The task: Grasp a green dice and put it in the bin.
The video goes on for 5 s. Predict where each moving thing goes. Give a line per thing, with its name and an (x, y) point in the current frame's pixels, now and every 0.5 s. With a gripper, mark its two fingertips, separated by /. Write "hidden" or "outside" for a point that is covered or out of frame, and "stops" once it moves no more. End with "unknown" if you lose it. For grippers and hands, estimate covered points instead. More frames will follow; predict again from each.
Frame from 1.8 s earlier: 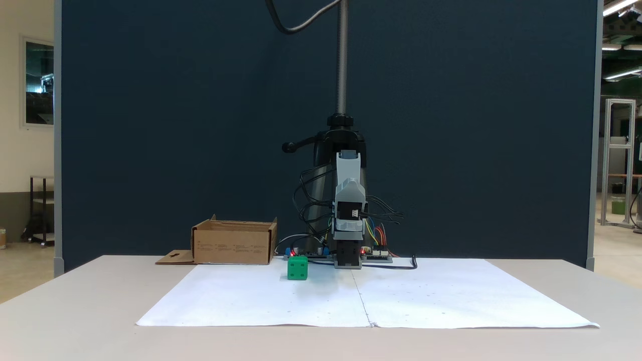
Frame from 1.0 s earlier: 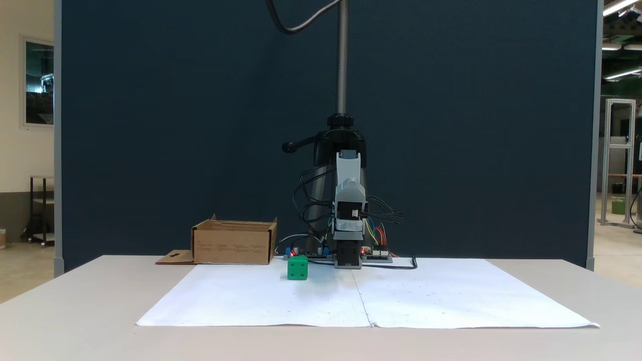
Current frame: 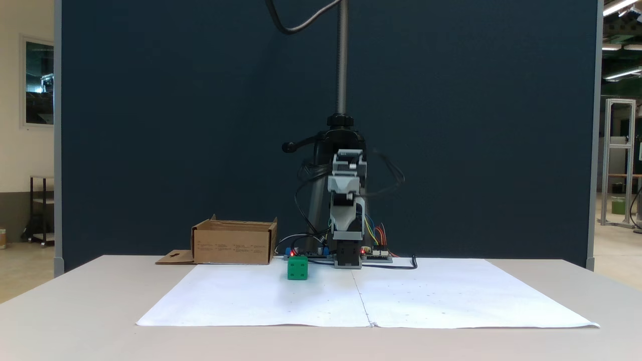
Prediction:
robot gripper: (343, 191)/(342, 232) (329, 217)/(333, 236) (317, 240)/(325, 241) (317, 250)/(324, 246) (314, 253)/(322, 249) (311, 255)/(319, 252) (308, 263)/(316, 257) (305, 272)/(311, 265) (299, 276)/(306, 272) (296, 278)/(303, 273) (295, 280)/(301, 275)

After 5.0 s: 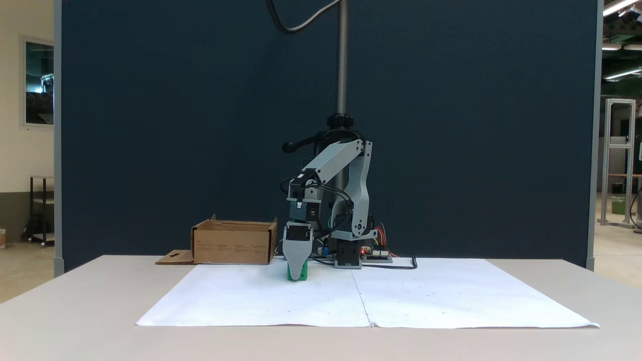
green dice: (297, 269) (281, 245) (262, 218) (232, 191) (229, 218) hidden hidden hidden hidden hidden hidden
robot gripper: (295, 280)/(301, 275) (272, 251)/(285, 254) (246, 220)/(265, 230) (219, 189)/(238, 204) (217, 210)/(240, 221) (211, 196)/(234, 216) (260, 185)/(276, 214) (322, 178)/(331, 214) (350, 207)/(354, 244) (353, 259)/(353, 272) (352, 246)/(353, 265)

